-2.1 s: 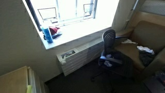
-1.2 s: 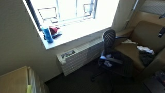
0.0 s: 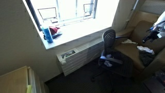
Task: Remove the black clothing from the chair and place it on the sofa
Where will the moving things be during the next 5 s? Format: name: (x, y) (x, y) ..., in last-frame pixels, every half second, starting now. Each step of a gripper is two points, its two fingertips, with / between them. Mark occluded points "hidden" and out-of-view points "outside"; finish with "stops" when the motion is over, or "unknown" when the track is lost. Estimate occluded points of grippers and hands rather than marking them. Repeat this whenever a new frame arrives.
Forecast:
black clothing: (115, 58) (115, 58) (115, 58) (115, 58) (115, 58) (115, 58) (115, 58) (115, 58) (115, 58) (116, 58) (120, 55)
gripper: (150, 41)/(144, 43) (143, 42)/(137, 43) (127, 46)/(124, 47) (126, 48)/(123, 49) (124, 52)/(121, 54) (123, 53)/(120, 54) (122, 56)/(119, 58) (121, 56)/(118, 58) (120, 57)/(119, 58) (121, 59)/(121, 59) (126, 51)/(125, 51)

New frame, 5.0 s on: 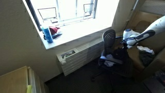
black clothing: (120, 55) (124, 52) (126, 51) (130, 50) (146, 54) (153, 56) (159, 58) (161, 61) (161, 56) (162, 65) (160, 47)
gripper: (126, 51)/(125, 51) (130, 45)/(129, 45) (132, 45)/(131, 46) (139, 43)/(138, 43) (158, 45)/(157, 45) outside/(164, 45) outside outside outside outside outside

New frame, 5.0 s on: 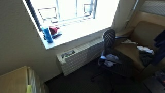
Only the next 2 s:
black clothing: (160, 47) (158, 35) (156, 34) (155, 38) (146, 50)

